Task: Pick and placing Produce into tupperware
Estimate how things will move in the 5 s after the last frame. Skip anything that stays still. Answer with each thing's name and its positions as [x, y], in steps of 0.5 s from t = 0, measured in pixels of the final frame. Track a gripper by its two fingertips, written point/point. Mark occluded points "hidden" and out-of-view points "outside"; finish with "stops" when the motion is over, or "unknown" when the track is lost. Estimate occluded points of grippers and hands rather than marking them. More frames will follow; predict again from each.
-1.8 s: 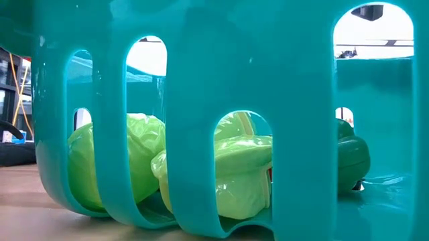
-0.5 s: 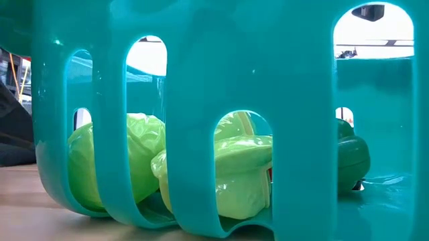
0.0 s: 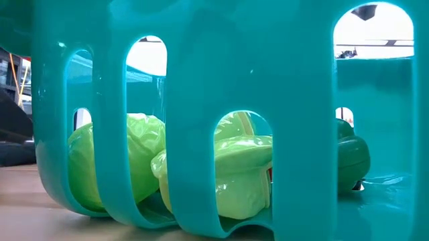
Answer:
left gripper: [67, 157]/[47, 151] [44, 151]/[23, 139] [71, 163]/[46, 161] [89, 169]/[64, 172] [96, 167]/[70, 171] [101, 167]/[74, 170] [101, 166]/[74, 169] [101, 164]/[74, 168] [104, 135]/[78, 139] [107, 114]/[80, 117] outside

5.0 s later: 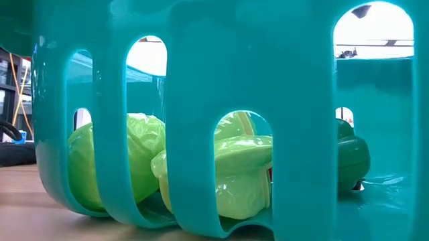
right gripper: [353, 11]/[361, 18] outside outside outside outside outside outside [360, 7]/[368, 11] stops

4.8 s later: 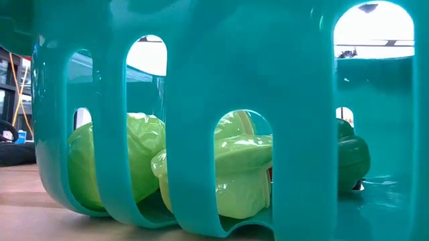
right gripper: [359, 8]/[368, 13] [359, 8]/[368, 13] [359, 8]/[368, 13] outside outside outside outside outside outside [345, 35]/[388, 44] [339, 41]/[357, 60]

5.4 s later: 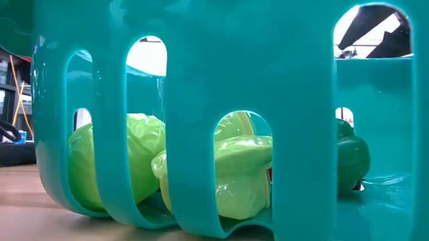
left gripper: outside outside outside [168, 127]/[121, 131] [179, 141]/[132, 144] [192, 149]/[145, 153] [208, 153]/[161, 157] [222, 157]/[175, 160] [225, 159]/[180, 162] [225, 160]/[183, 163] [221, 161]/[188, 164]
right gripper: [339, 48]/[362, 64] [342, 48]/[363, 64] [337, 52]/[360, 65] [332, 57]/[357, 67] [332, 59]/[358, 68] [332, 60]/[360, 69] stops

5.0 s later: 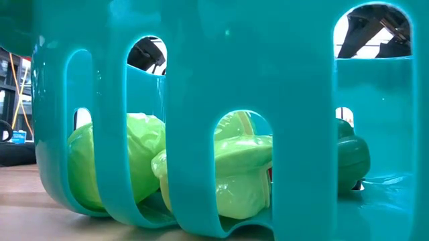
left gripper: [221, 161]/[188, 164] [221, 158]/[188, 162] [221, 139]/[188, 143] [221, 110]/[188, 113] [221, 80]/[188, 83] outside outside outside outside outside outside
right gripper: [334, 62]/[365, 71] [334, 62]/[365, 71] [335, 62]/[365, 71] [335, 62]/[365, 70] [335, 62]/[365, 70] [338, 56]/[380, 59] [342, 48]/[398, 46] outside outside outside outside

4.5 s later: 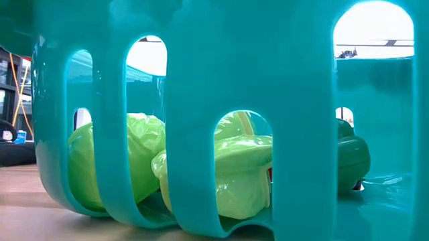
left gripper: outside outside outside outside [204, 23]/[168, 27] [202, 37]/[165, 40] [200, 52]/[163, 54] [198, 62]/[161, 64] [211, 62]/[161, 64] [211, 62]/[160, 64] [218, 23]/[168, 27]

